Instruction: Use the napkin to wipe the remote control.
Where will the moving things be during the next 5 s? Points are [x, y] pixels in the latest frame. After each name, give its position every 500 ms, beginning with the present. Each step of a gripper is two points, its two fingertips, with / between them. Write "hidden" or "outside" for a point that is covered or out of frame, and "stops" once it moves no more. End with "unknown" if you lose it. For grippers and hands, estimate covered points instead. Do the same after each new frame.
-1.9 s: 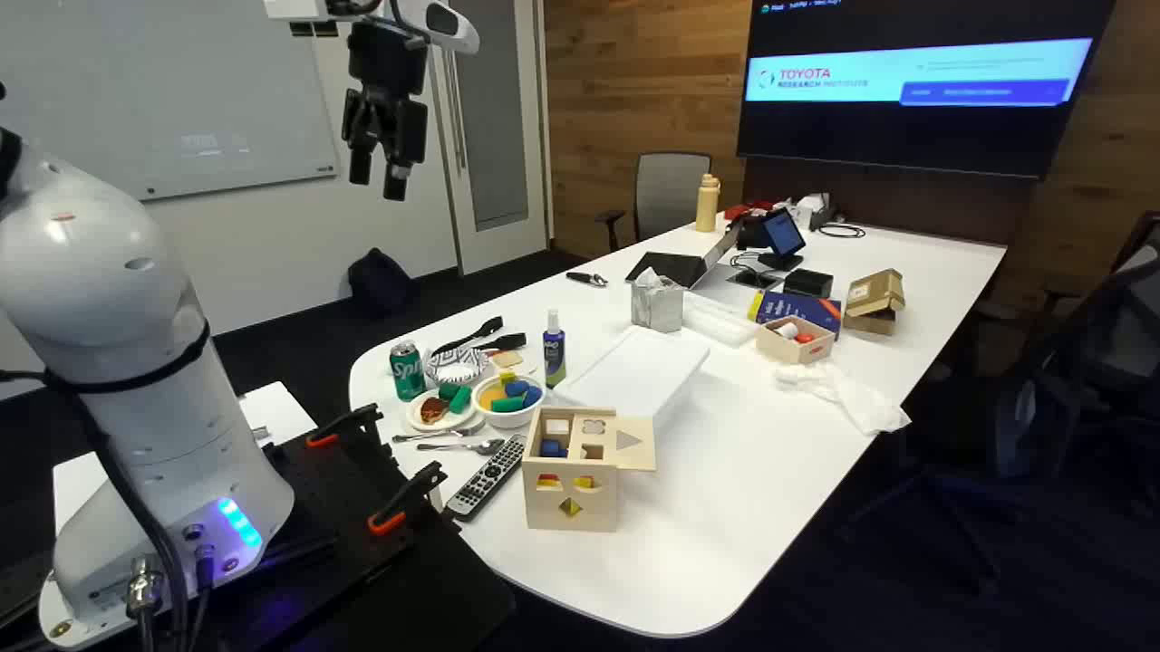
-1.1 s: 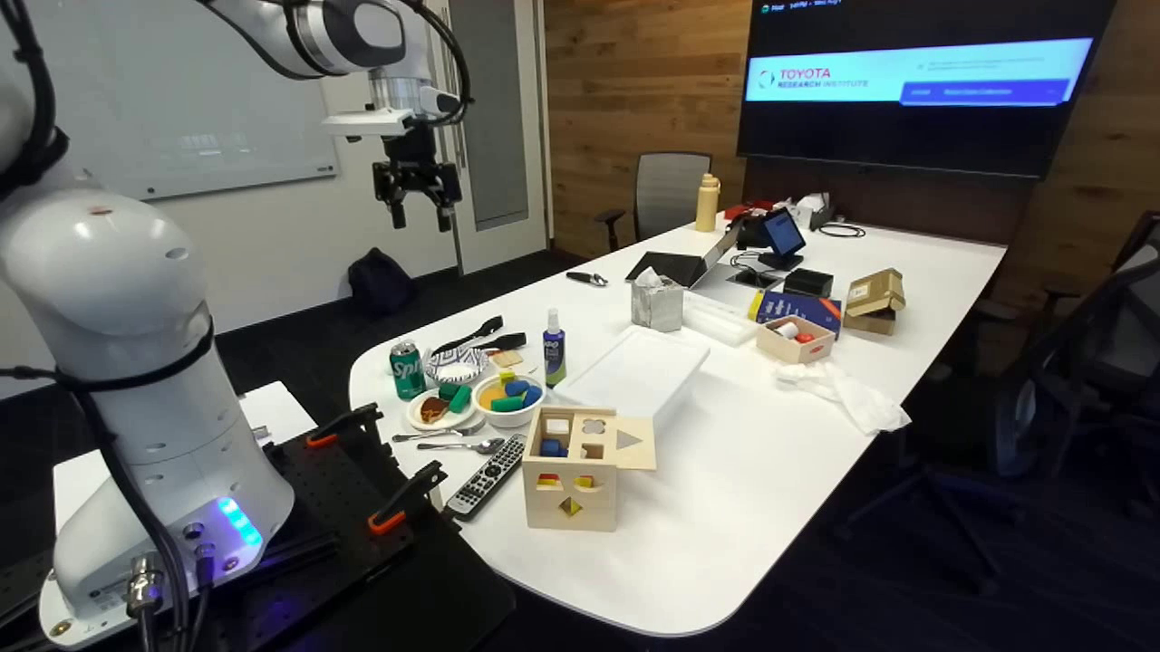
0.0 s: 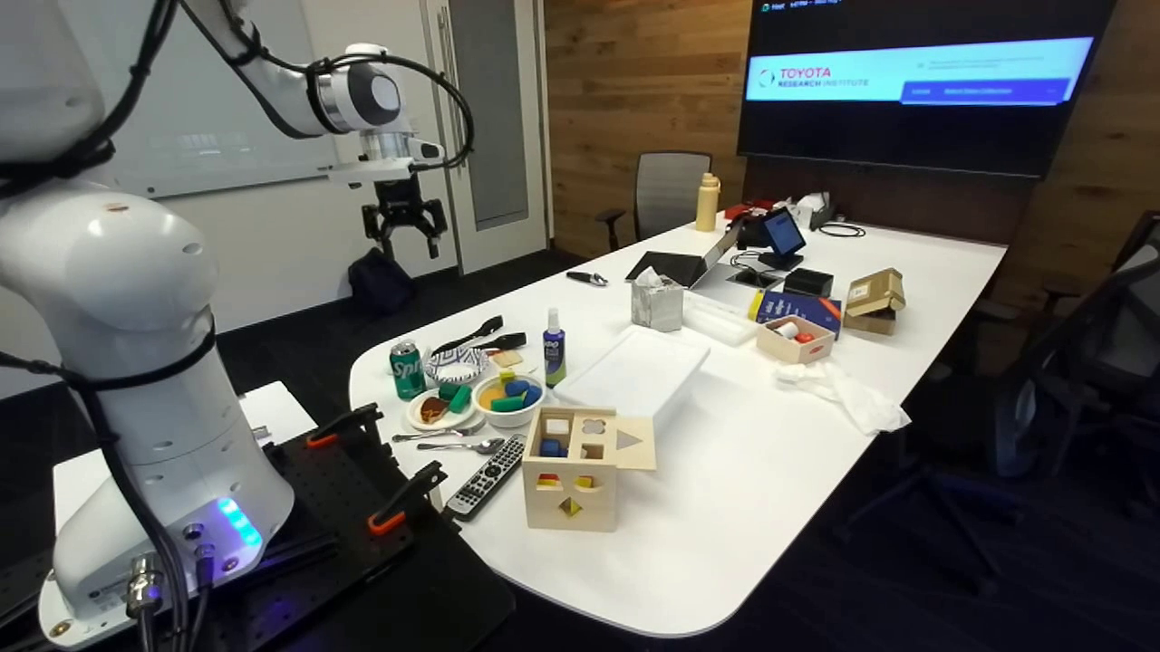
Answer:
white napkin: [395, 362] [395, 362] [395, 362] [395, 362] [395, 362] [395, 362] [395, 362] [391, 345] [381, 312] [404, 337] [427, 362]
gripper: [434, 258]/[392, 260] [430, 287]/[392, 294] [415, 332]/[379, 336] [416, 355]/[383, 359] [405, 351]/[383, 355] [400, 358]/[396, 359] [404, 359]/[403, 359] [393, 329]/[392, 329] [389, 293]/[389, 293] [400, 306]/[400, 306] [437, 328]/[437, 328]

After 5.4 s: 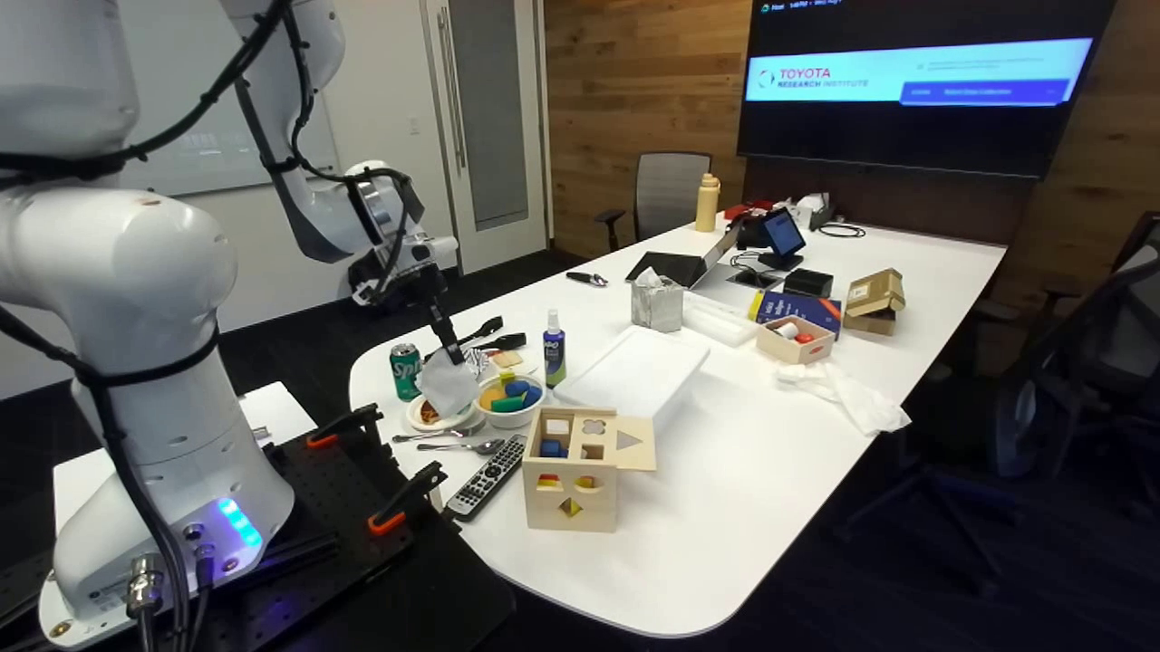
white napkin: [446, 382] [450, 384] [456, 390] [469, 406] [485, 420] [487, 429] [492, 428] [502, 423] [510, 417] [503, 425] [494, 427]
gripper: [459, 361]/[459, 361] [457, 362]/[457, 362] [469, 366]/[468, 366] [482, 386]/[482, 386] [498, 402]/[498, 402] [500, 422]/[500, 422] [490, 426]/[490, 426] [506, 413]/[506, 413] [522, 393]/[522, 392] [511, 405]/[511, 404] [500, 403]/[500, 403]

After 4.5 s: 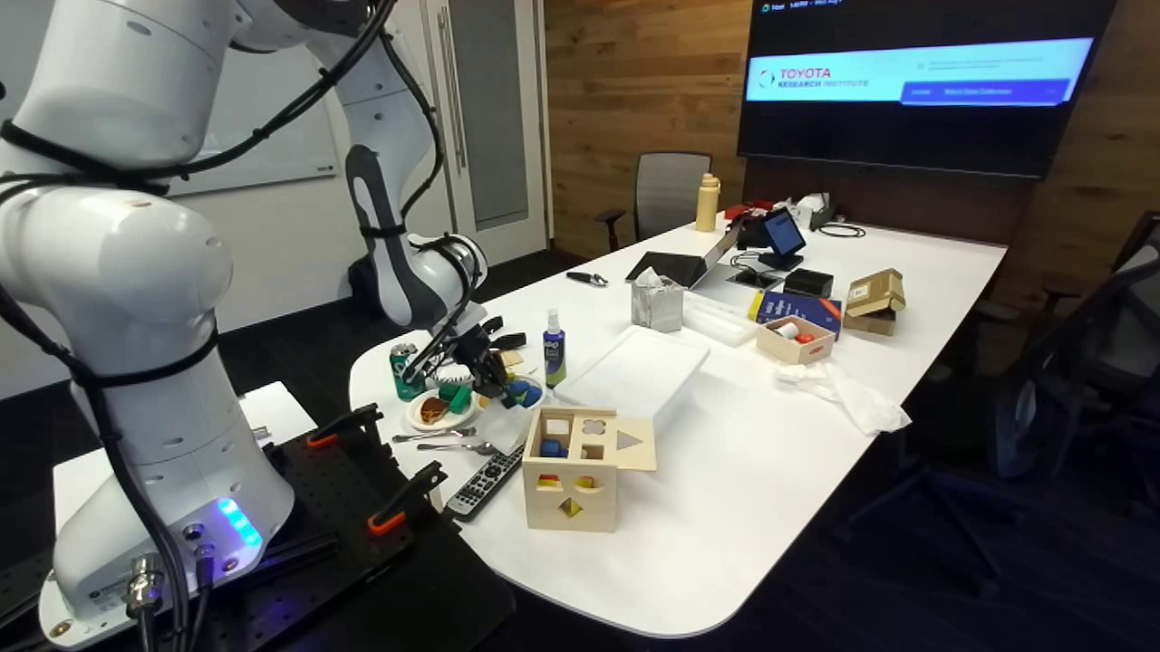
white napkin: [502, 426] [494, 427] [488, 423] [483, 418] [484, 415] [485, 437] [470, 448] [464, 455] [465, 458] [469, 453] [473, 449]
gripper: [510, 405]/[510, 404] [499, 404]/[500, 404] [498, 415]/[498, 415] [494, 400]/[494, 400] [494, 392]/[494, 392] [496, 418]/[496, 418] [480, 440]/[480, 440] [474, 447]/[474, 447] [476, 456]/[476, 456] [486, 439]/[486, 439] [492, 434]/[492, 434]

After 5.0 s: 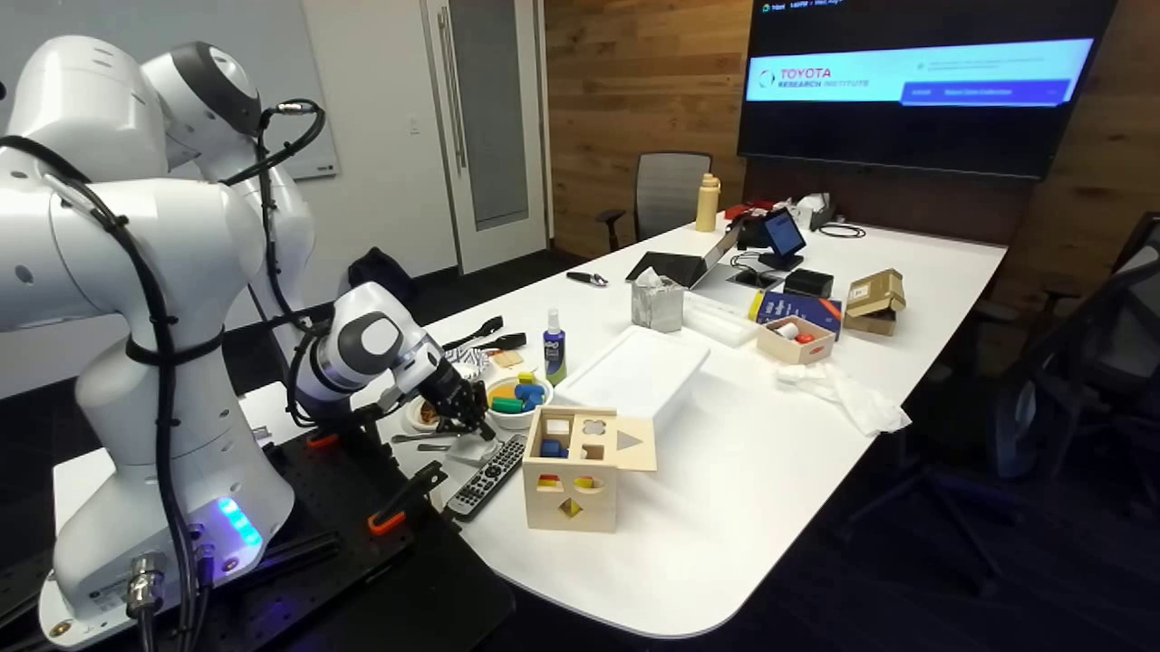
white napkin: [473, 449] [476, 444] [483, 436] [487, 437] [485, 438] [476, 421] [459, 396] [422, 347] [386, 310] [382, 347] [393, 366]
gripper: [492, 434]/[492, 434] [496, 427]/[496, 427] [508, 419]/[508, 419] [512, 422]/[512, 422] [509, 430]/[510, 430] [502, 408]/[502, 407] [479, 367]/[479, 367] [446, 308]/[446, 307] [387, 285]/[386, 285] [398, 328]/[395, 326] [422, 345]/[406, 334]

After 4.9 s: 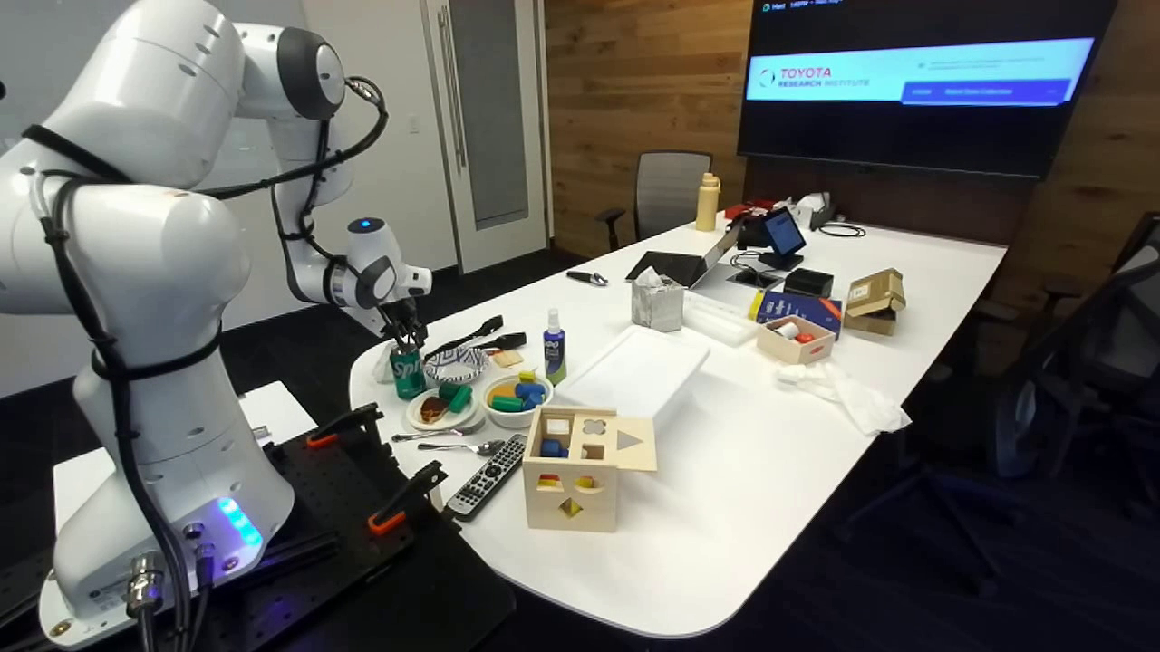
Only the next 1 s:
gripper: [421, 345]/[406, 335] [433, 329]/[410, 317] [448, 297]/[424, 293]

